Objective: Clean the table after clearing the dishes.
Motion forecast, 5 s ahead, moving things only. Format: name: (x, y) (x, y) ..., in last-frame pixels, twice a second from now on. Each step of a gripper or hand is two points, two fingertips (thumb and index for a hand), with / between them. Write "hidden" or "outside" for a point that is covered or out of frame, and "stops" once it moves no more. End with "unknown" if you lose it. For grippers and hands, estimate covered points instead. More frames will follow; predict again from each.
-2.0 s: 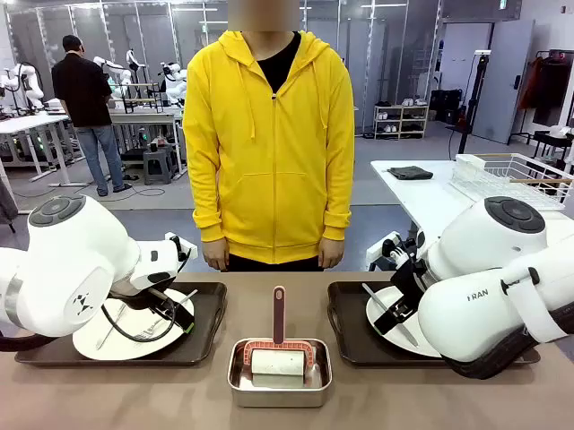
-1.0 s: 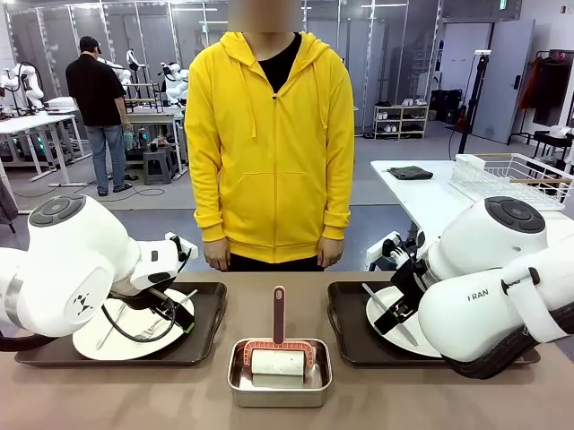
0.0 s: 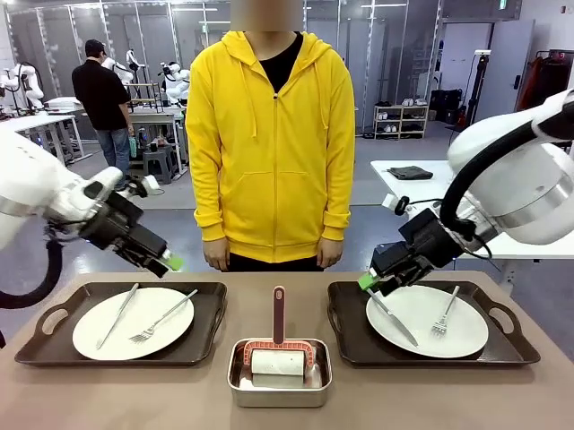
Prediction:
dark brown tray: (430, 323) (430, 323) (430, 323) (430, 323) (430, 323) (430, 323) (430, 323) (427, 319) (411, 288) (406, 227) (419, 207)
white plate: (427, 321) (427, 321) (427, 321) (427, 321) (427, 321) (427, 321) (427, 321) (424, 316) (410, 283) (404, 225) hidden
silver knife: (391, 315) (391, 315) (391, 315) (391, 315) (391, 315) (391, 315) (391, 315) (390, 312) (388, 285) (389, 232) hidden
silver fork: (446, 312) (446, 312) (446, 312) (446, 312) (446, 312) (446, 312) (446, 312) (442, 307) (423, 274) (405, 216) hidden
hand on the left: (228, 264)/(224, 271) (228, 264)/(224, 271) (228, 264)/(224, 272) (229, 264)/(225, 272) (228, 265)/(224, 272) (252, 262)/(254, 271) (299, 281)/(294, 289) (333, 293)/(324, 301) (326, 274)/(320, 283) (349, 241)/(343, 248) (384, 219)/(379, 226)
hand on the right: (317, 262)/(322, 268) (318, 262)/(322, 268) (318, 262)/(322, 268) (318, 261)/(322, 268) (317, 260)/(321, 267) (349, 250)/(353, 258) (418, 274)/(430, 279) (468, 289)/(484, 290) (436, 255)/(447, 252) (395, 199)/(403, 195) (390, 183)/(395, 181)
robot's left gripper: (174, 265)/(163, 273) (123, 249)/(126, 275) (38, 233)/(51, 265) outside outside stops
robot's right gripper: (382, 293)/(364, 282) (413, 281)/(412, 253) (489, 281)/(495, 245) outside outside outside outside outside outside outside (469, 260)/(460, 229)

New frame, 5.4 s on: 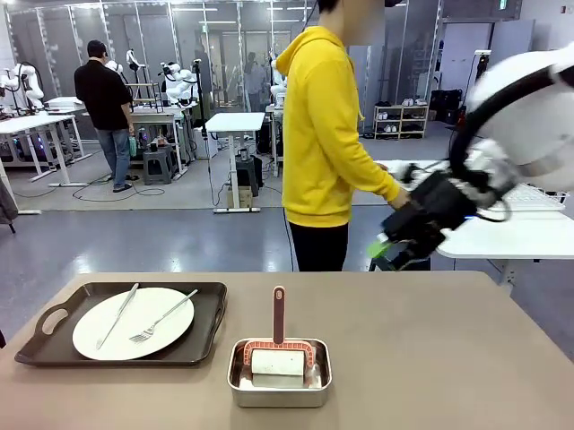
hand on the left: (413, 201)/(408, 209) (410, 201)/(405, 208) (407, 202)/(402, 207) (408, 201)/(403, 206) (427, 194)/(421, 200) (438, 190)/(432, 196) outside outside outside outside outside
robot's right gripper: (392, 268)/(370, 254) (328, 301)/(306, 310) (312, 299)/(293, 311) (313, 301)/(293, 313) (317, 295)/(306, 309) (300, 287)/(293, 301) (286, 297)/(280, 312) (279, 305)/(272, 321) (279, 311)/(274, 323) (280, 315)/(278, 319) (279, 317)/(279, 318)

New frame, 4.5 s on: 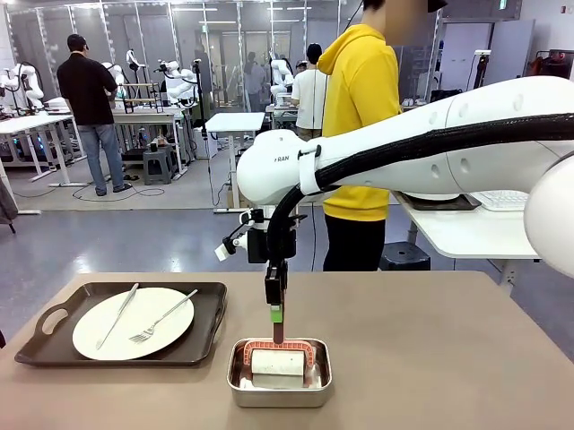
pink lint roller: (279, 344) (279, 344) (277, 331) (280, 314) (298, 307) (319, 303) (340, 300) (352, 290) (351, 293) (355, 299) (359, 304)
silver fork: hidden hidden (426, 187) (426, 187) hidden hidden hidden (432, 151) (428, 155) (426, 152) (425, 151)
dark grey cloth: hidden hidden hidden (401, 152) (405, 156) (410, 160) (415, 164) (428, 158) (424, 158) (424, 154) (423, 153)
hand on the left: outside outside outside (481, 153)/(477, 161) (466, 156)/(462, 163) (447, 159)/(443, 166) (429, 162)/(424, 168) (427, 154)/(423, 162) (429, 149)/(425, 157) (427, 145)/(422, 155) (425, 145)/(420, 155)
robot's right gripper: (280, 315)/(278, 319) (279, 317)/(279, 318) (278, 307)/(276, 311) (282, 282)/(279, 287) (325, 277)/(320, 279) (367, 280)/(361, 277) (364, 282)/(358, 280) (376, 275)/(370, 271) (374, 285)/(369, 278) (379, 290)/(375, 284) (382, 297)/(378, 290)

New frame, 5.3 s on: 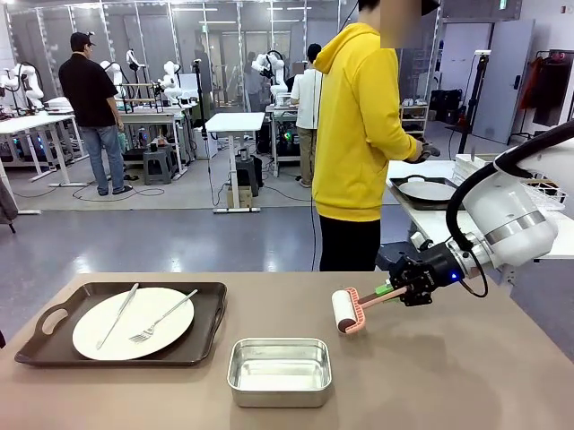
pink lint roller: (360, 307) (361, 308) (363, 309) (375, 309) (394, 309) (422, 308) (448, 308) (474, 308) (496, 306) (511, 296) (520, 279)
white plate: (429, 191) (429, 191) (429, 191) (429, 191) (429, 191) (429, 184) (430, 174) (443, 173) (441, 169) (432, 166) (431, 163)
silver fork: (425, 151) (448, 142) (472, 132) (473, 156) (474, 167) stops
dark grey cloth: (422, 153) (412, 149) (403, 145) (403, 148) hidden hidden (425, 163) (435, 159) (445, 161) (444, 156) (430, 153)
hand on the left: (424, 146)/(420, 156) (448, 133)/(445, 143) (473, 121)/(471, 130) (469, 143)/(467, 152) (442, 179)/(436, 187) (444, 185)/(437, 194) (441, 171)/(434, 179) (443, 168)/(435, 176) (444, 164)/(436, 171) (437, 161)/(430, 168) (438, 159)/(430, 166)
hand on the right: outside outside (403, 142)/(408, 145) outside outside outside outside outside (436, 155)/(446, 158) (428, 150)/(437, 151) (421, 146)/(428, 144)
robot's right gripper: (383, 299)/(379, 293) (382, 301)/(378, 295) (385, 299)/(380, 293) (398, 298)/(393, 293) (415, 295)/(414, 295) (441, 296)/(440, 293) (473, 297)/(468, 291) (498, 297)/(493, 291) (523, 293)/(517, 287) (529, 287)/(523, 281) (546, 258)/(539, 253)

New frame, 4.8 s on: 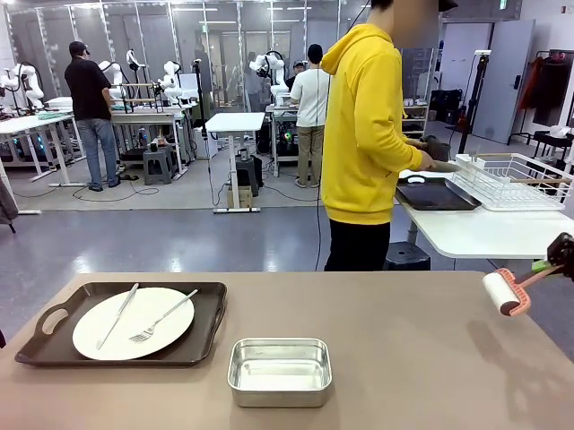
pink lint roller: (518, 287) (523, 272) (525, 276) (525, 275) (525, 275) (504, 262) (433, 250) (361, 270) (325, 292) (311, 299) (297, 306)
white plate: (431, 167) (446, 153) (510, 131) (534, 158) (533, 167) (537, 165) stops
dark grey cloth: (434, 150) (422, 156) (410, 159) hidden hidden (398, 159) (412, 160) hidden hidden hidden hidden
hand on the left: (435, 162)/(428, 169) (456, 146)/(449, 155) (522, 114)/(518, 124) (544, 131)/(548, 138) (549, 146)/(564, 136) (511, 147)/(507, 158) (407, 199)/(401, 208) (369, 219)/(359, 223) (379, 215)/(369, 216) outside outside
hand on the right: (421, 146)/(428, 144) outside outside outside outside outside (402, 152)/(409, 155) outside outside outside outside
robot's right gripper: (541, 269)/(534, 264) (545, 256)/(538, 250) (548, 259)/(541, 254) (547, 259)/(540, 253) (547, 259)/(540, 253) (520, 241)/(512, 238) (434, 221)/(430, 223) (351, 248)/(349, 254) (320, 263)/(319, 270) (323, 265)/(323, 272) (297, 274)/(296, 281)

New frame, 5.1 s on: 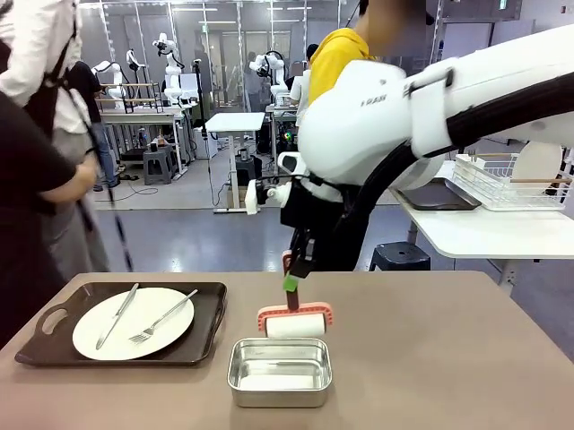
pink lint roller: (294, 307) (280, 330) (277, 339) (276, 343) stops
hand on the left: outside outside (240, 238)/(236, 246) (249, 238)/(244, 247) (250, 241)/(246, 250) (241, 255)/(238, 263) (217, 262)/(215, 270) (219, 263)/(217, 271) (226, 263)/(223, 271) stops
hand on the right: outside (366, 211)/(370, 215) outside (343, 248)/(345, 254) (345, 260)/(346, 267) (338, 257)/(339, 265) (323, 259)/(323, 265) (319, 260)/(319, 267) (322, 261)/(322, 268) stops
robot's right gripper: (288, 280)/(288, 287) (272, 306)/(272, 313) (271, 308)/(270, 315) (273, 316)/(272, 323) (274, 317)/(273, 323) (275, 315)/(273, 323) (279, 303)/(276, 317) (282, 290)/(277, 310) stops

